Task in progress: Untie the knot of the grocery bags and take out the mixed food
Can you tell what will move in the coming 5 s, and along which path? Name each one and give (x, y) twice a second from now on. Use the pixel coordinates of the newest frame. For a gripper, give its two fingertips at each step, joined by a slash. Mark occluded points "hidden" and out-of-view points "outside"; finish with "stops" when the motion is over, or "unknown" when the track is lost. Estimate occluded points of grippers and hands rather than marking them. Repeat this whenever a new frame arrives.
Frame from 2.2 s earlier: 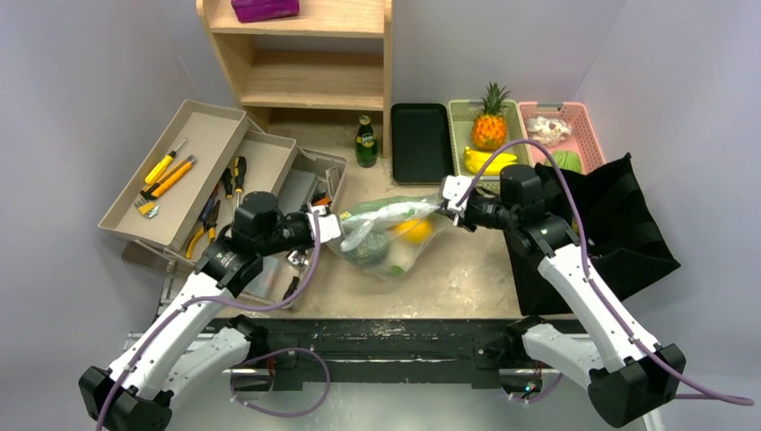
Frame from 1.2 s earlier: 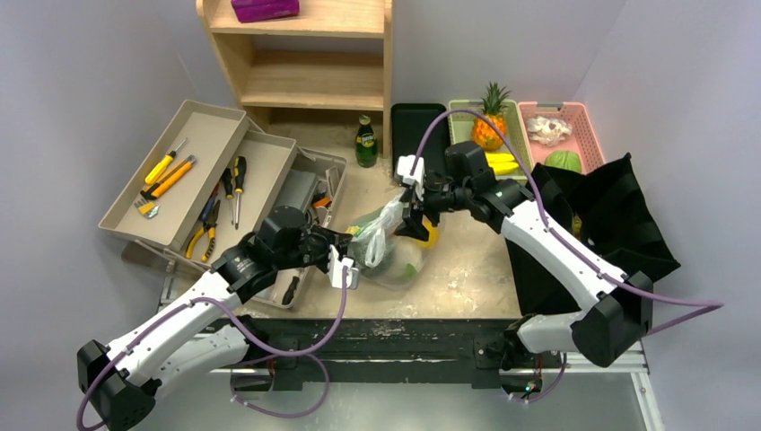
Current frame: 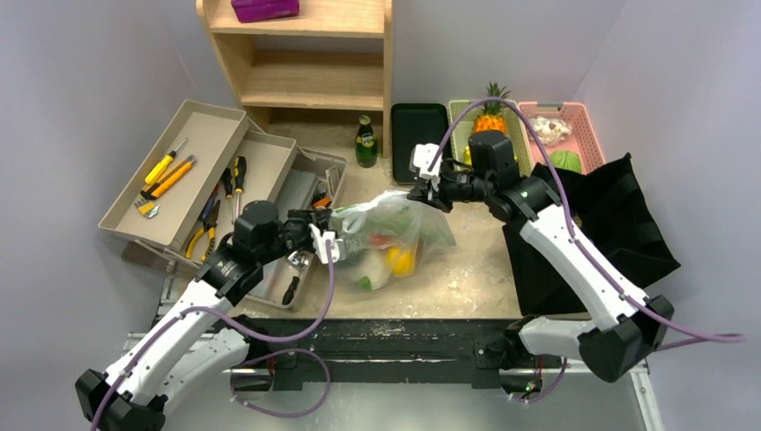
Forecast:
clear plastic grocery bag: (391, 239) (386, 245) (386, 242) (380, 226) (385, 230) (385, 236) (383, 230) (384, 224) (387, 228) (386, 227) (393, 225)
round green melon: (351, 248) (344, 250) (344, 248) (351, 241) (363, 250) (367, 255) (363, 249) (357, 243) (354, 254) stops
long green gourd: (378, 225) (376, 227) (379, 224) (374, 211) (373, 216) (374, 221) (372, 215) (372, 210) (377, 219) (384, 217) (386, 221)
yellow lemon: (402, 260) (405, 269) (405, 268) (406, 246) (415, 241) (417, 241) (417, 238) (416, 235) (416, 241) (420, 246) (421, 246)
white cauliflower: (372, 271) (373, 274) (373, 273) (380, 265) (389, 262) (391, 263) (391, 263) (391, 261) (388, 256) (392, 260) (394, 263)
orange carrot: (380, 240) (382, 243) (383, 242) (388, 230) hidden hidden hidden (398, 225) (386, 236) (389, 238) (393, 241)
robot's left gripper: (331, 213)/(331, 213) (339, 190)/(345, 212) (374, 202)/(378, 225) (333, 198)/(333, 198) (338, 241)/(338, 241) (345, 241)/(345, 241) (344, 239)/(344, 239) (332, 190)/(332, 190) (317, 252)/(318, 255) (359, 189)/(360, 193) (414, 195)/(414, 195)
robot's right gripper: (409, 195)/(409, 195) (414, 204)/(414, 204) (413, 200)/(413, 200) (432, 181)/(432, 181) (446, 210)/(449, 205) (415, 217)/(426, 181) (407, 218)/(409, 182) (427, 148)/(427, 148) (452, 181)/(452, 181) (450, 170)/(450, 170) (451, 164)/(451, 164)

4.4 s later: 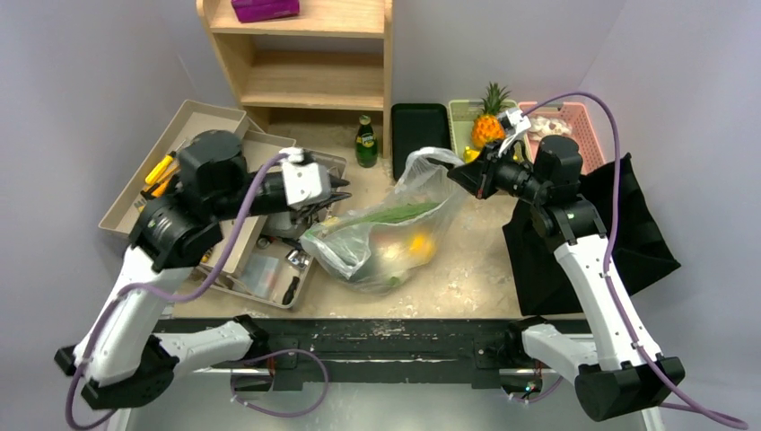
clear plastic grocery bag: (385, 227) (392, 226) (398, 236) (403, 244) (408, 240) (411, 237) (408, 237) (406, 237) stops
round green melon: (353, 255) (358, 254) (362, 253) (364, 250) (366, 244) stops
yellow lemon: (420, 246) (421, 246) (427, 251) (436, 256) (442, 258) stops
white cauliflower: (391, 260) (394, 263) (399, 268) (403, 268) (406, 261) (407, 255) stops
orange carrot: (389, 238) (392, 241) (394, 242) (397, 240) (403, 236) (408, 233) (406, 230) stops
robot's left gripper: (353, 188)/(354, 193) (416, 193)/(416, 193) (353, 268)/(353, 272) (331, 276)/(330, 306) (348, 216)/(354, 243) (370, 232)/(369, 266) (363, 260)/(362, 278) (342, 295)/(342, 295) (347, 264)/(347, 280) (352, 233)/(356, 242) (361, 242)/(363, 257)
robot's right gripper: (450, 172)/(450, 172) (451, 164)/(451, 164) (455, 171)/(455, 171) (463, 218)/(463, 218) (453, 230)/(465, 219) (411, 218)/(422, 190) (402, 232)/(407, 214) (406, 160)/(406, 160) (400, 185)/(412, 166) (395, 225)/(398, 216) (420, 263)/(421, 260)

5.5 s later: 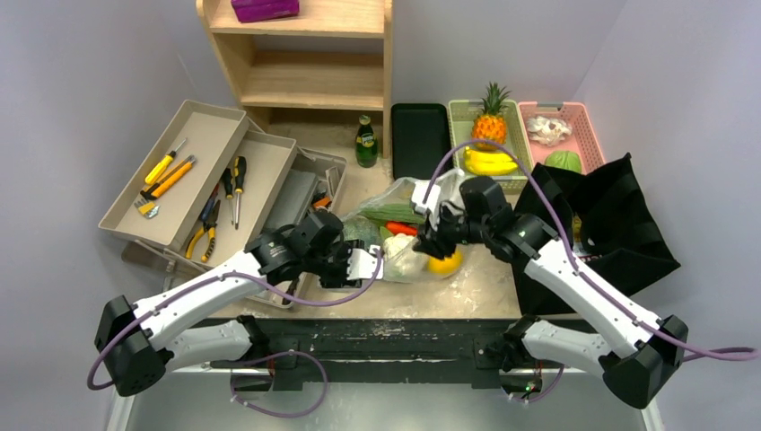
clear plastic grocery bag: (402, 233) (400, 237) (397, 239) (397, 240) (398, 240) (401, 239) (398, 240) (396, 246) (394, 252) (389, 261) (385, 265)
round green melon: (363, 240) (363, 241) (365, 243) (368, 245) (373, 246) (375, 245) (371, 246) (368, 258) (364, 271) (354, 289) (352, 293)
long green gourd: (386, 214) (384, 215) (384, 215) (385, 215) (386, 214) (392, 212) (391, 215) (389, 219) (386, 224) (376, 233) (373, 236)
white cauliflower: (403, 254) (403, 254) (404, 256) (405, 255) (412, 255) (415, 255) (413, 254) (411, 259) (409, 265) (404, 270) (402, 274)
orange carrot: (403, 229) (404, 229) (403, 229) (403, 229) hidden hidden (408, 225) hidden hidden (391, 242) (388, 244)
robot's left gripper: (354, 263)/(353, 280) (355, 237)/(358, 253) (349, 230)/(356, 248) (343, 234)/(350, 255) (346, 243)/(351, 263) (357, 239)/(359, 258) (382, 217)/(385, 232) (380, 219)/(382, 227) (373, 247)/(373, 253) (365, 270)/(363, 276) (357, 262)/(354, 273)
robot's right gripper: (413, 247)/(416, 239) (376, 227)/(379, 221) (398, 260)/(401, 252) (388, 258)/(396, 243) (386, 261)/(394, 243) (383, 262)/(386, 245) (404, 232)/(404, 231) (412, 237)/(412, 237) (408, 238)/(408, 238) (400, 240)/(404, 235) (391, 249)/(395, 243)

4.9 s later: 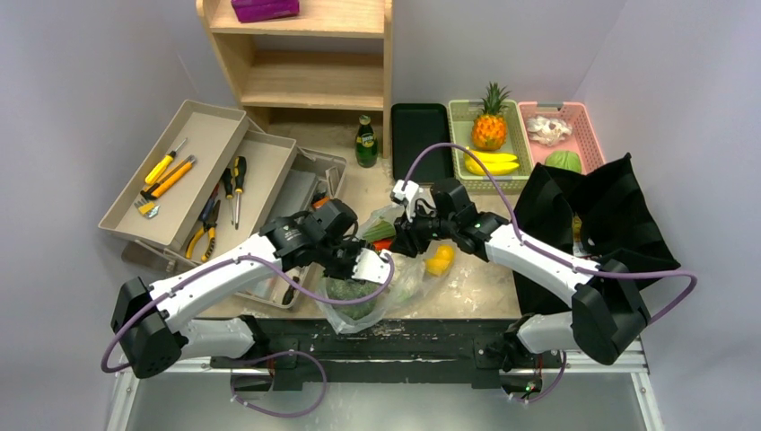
clear plastic grocery bag: (385, 265) (383, 262) (380, 260) (383, 253) (390, 246) (393, 244) (395, 242) (396, 241) stops
round green melon: (352, 294) (353, 289) (355, 284) (369, 279) (380, 275) (383, 270) (384, 255) (388, 246) (408, 222) (426, 175) (455, 126)
yellow lemon: (440, 260) (439, 259) (439, 258) (445, 253) (452, 246) (454, 243) stops
white cauliflower: (402, 274) (400, 273) (399, 273) (408, 271) (415, 264) (418, 260) (418, 257) (416, 254) stops
orange carrot: (388, 244) (387, 245) (386, 245) (391, 241) (398, 236) (401, 233) stops
robot's left gripper: (359, 264)/(356, 275) (337, 257)/(333, 269) (334, 264)/(325, 282) (343, 253)/(334, 276) (344, 260)/(343, 262) (350, 236)/(350, 236) (361, 214)/(361, 214) (369, 212)/(369, 212) (381, 194)/(381, 194) (353, 114)/(376, 150) (324, 123)/(349, 155)
robot's right gripper: (391, 248)/(394, 241) (392, 253)/(395, 246) (392, 253)/(395, 246) (393, 253)/(396, 246) (393, 254)/(396, 247) (392, 256)/(397, 242) (386, 242)/(395, 221) (384, 232)/(392, 215) (380, 199)/(385, 192) (395, 141)/(395, 141) (459, 65)/(460, 65)

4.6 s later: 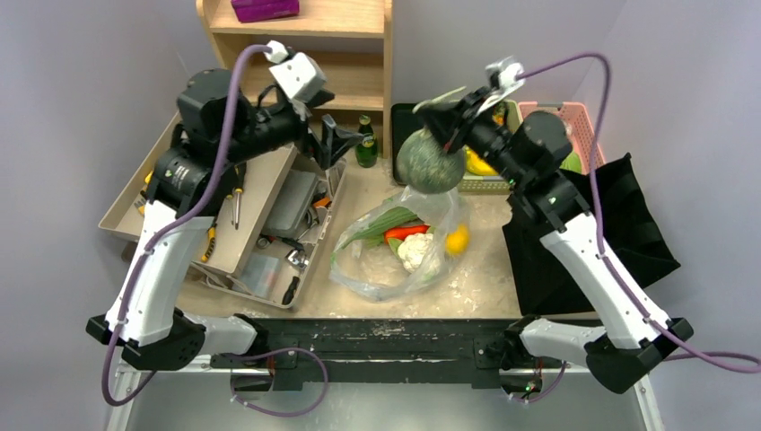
round green melon: (430, 161) (463, 113) (450, 108) (449, 109) (458, 107) (466, 105) (470, 107) stops
robot's left gripper: (336, 99)/(362, 134) (325, 130)/(351, 164) (333, 138)/(356, 170) (323, 135)/(346, 160) (319, 134)/(342, 158) (321, 138)/(342, 163) (327, 145)/(346, 170) (331, 176)/(345, 195) (337, 206)/(353, 222) (337, 220)/(355, 240) (350, 221)/(356, 231)
robot's right gripper: (420, 109)/(420, 108) (464, 63)/(464, 63) (455, 66)/(455, 66) (458, 68)/(459, 68) (489, 62)/(489, 63) (468, 65)/(490, 68) (445, 64)/(476, 56) (396, 193)/(397, 183) (377, 232)/(375, 223) (388, 217)/(387, 197) (403, 229)/(403, 226)

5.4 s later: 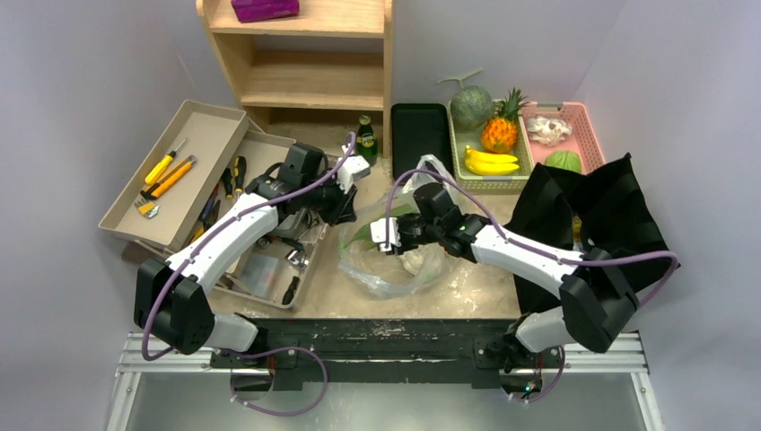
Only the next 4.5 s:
long green gourd: (384, 224) (384, 225) (383, 226) (386, 216) (388, 190) (393, 147) (478, 27) (542, 89) (556, 126) (558, 142)
robot's left gripper: (355, 217)/(356, 219) (355, 219)/(356, 220) (355, 218)/(356, 219) (354, 214)/(355, 215) (354, 213)/(354, 214) (354, 214)/(355, 215) (356, 213)/(357, 214) (360, 210)/(360, 210) (362, 208)/(363, 208) (363, 204)/(363, 204)
robot's right gripper: (381, 242)/(380, 234) (379, 236)/(376, 217) (379, 229)/(376, 219) (379, 216)/(379, 214) (388, 204)/(388, 201) (368, 135)/(369, 132) outside (559, 22)/(563, 22) (563, 50)/(566, 49) (550, 80)/(554, 79)

